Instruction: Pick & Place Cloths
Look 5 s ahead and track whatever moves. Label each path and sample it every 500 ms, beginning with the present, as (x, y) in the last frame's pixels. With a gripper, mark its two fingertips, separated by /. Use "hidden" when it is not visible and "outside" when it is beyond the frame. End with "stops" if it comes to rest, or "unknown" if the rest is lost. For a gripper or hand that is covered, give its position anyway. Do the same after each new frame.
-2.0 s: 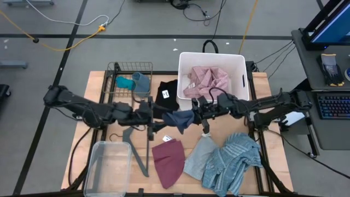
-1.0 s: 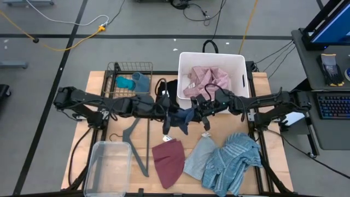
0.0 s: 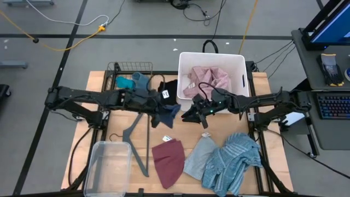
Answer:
navy blue cloth: (168, 114) (146, 91) (127, 78) (119, 80) (122, 81) (126, 81) (127, 83) stops
robot's left gripper: (170, 110)/(170, 110) (144, 85)/(145, 85) (125, 66)/(125, 67) (122, 68)/(122, 68) (129, 68)/(130, 68) (131, 70)/(132, 70) (134, 73)/(135, 74) (130, 67)/(136, 71) (138, 68)/(144, 74) (150, 101)/(151, 110) (153, 126)/(153, 136)
robot's right gripper: (183, 120)/(182, 117) (183, 119)/(182, 116) (184, 122)/(182, 118) (186, 127)/(183, 122) (194, 118)/(194, 113) (198, 122)/(198, 117) (198, 122)/(198, 117) (198, 123)/(198, 117) (198, 123)/(198, 117) (199, 122)/(199, 117) (211, 117)/(210, 112)

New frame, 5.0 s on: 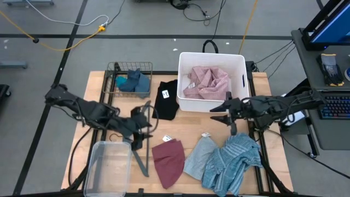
maroon cloth: (168, 162) (168, 162) (168, 162) (168, 162) (168, 162) (168, 162) (168, 162) (169, 161) (169, 160) (174, 148) (182, 133)
robot's left gripper: (153, 126)/(153, 136) (169, 144)/(170, 153) (170, 156)/(174, 163) (173, 156)/(177, 163) (165, 161)/(172, 164) (165, 152)/(172, 156) (168, 148)/(173, 155) (167, 149)/(170, 155) (170, 151)/(170, 151) (175, 140)/(175, 140) (177, 131)/(177, 131)
robot's right gripper: (211, 117)/(210, 112) (218, 124)/(216, 119) (225, 127)/(222, 122) stops

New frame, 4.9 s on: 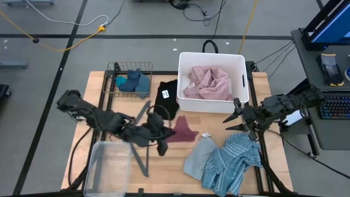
maroon cloth: (180, 132) (188, 138) (170, 160) (156, 181) (172, 146) (162, 137) (147, 140) (161, 146) (182, 157) (154, 157) (130, 167)
robot's left gripper: (176, 131)/(176, 131) (176, 133)/(176, 133) (164, 155)/(164, 155) (150, 177)/(150, 177) (166, 136)/(166, 136) (152, 129)/(152, 129) (134, 132)/(134, 132) (149, 142)/(149, 142) (182, 151)/(182, 151) (153, 147)/(153, 147) (127, 157)/(127, 157)

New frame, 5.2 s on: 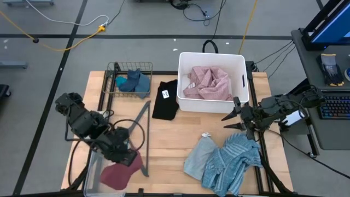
maroon cloth: (121, 171) (107, 179) (113, 172) (115, 170) stops
robot's left gripper: (122, 162)/(122, 162) (108, 172)/(108, 172) (111, 165)/(111, 165) (109, 162)/(109, 162) (106, 161)/(112, 162) (119, 158)/(126, 159) (165, 133)/(167, 134) (172, 120)/(172, 120) (165, 112)/(166, 112) (164, 121)/(164, 121) (165, 119)/(165, 120)

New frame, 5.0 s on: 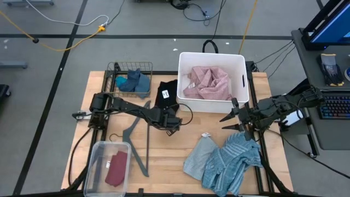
black cloth: (166, 100) (166, 100) (166, 100) (166, 103) (166, 108) (165, 112) (165, 115) (166, 117) stops
robot's left gripper: (165, 119)/(165, 120) (165, 118)/(165, 119) (165, 120)/(166, 120) (164, 125)/(169, 130) (163, 133)/(170, 138) (166, 120)/(173, 123) (166, 122)/(173, 125) (165, 126)/(169, 128) (167, 129)/(167, 129) (166, 117)/(166, 117) (164, 110)/(164, 110)

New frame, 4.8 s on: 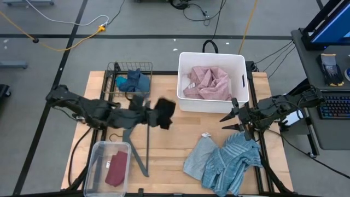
black cloth: (164, 113) (164, 127) (156, 144) (143, 159) (127, 155) (111, 150) (112, 156) (109, 167) (109, 170) (112, 170) (114, 170)
robot's left gripper: (164, 111)/(164, 111) (160, 118)/(160, 118) (152, 139)/(152, 139) (141, 154)/(141, 154) (123, 144)/(123, 144) (99, 158)/(99, 158) (98, 175)/(98, 175) (104, 170)/(104, 170) (107, 163)/(108, 164) (107, 164)/(113, 167) (106, 166)/(115, 168)

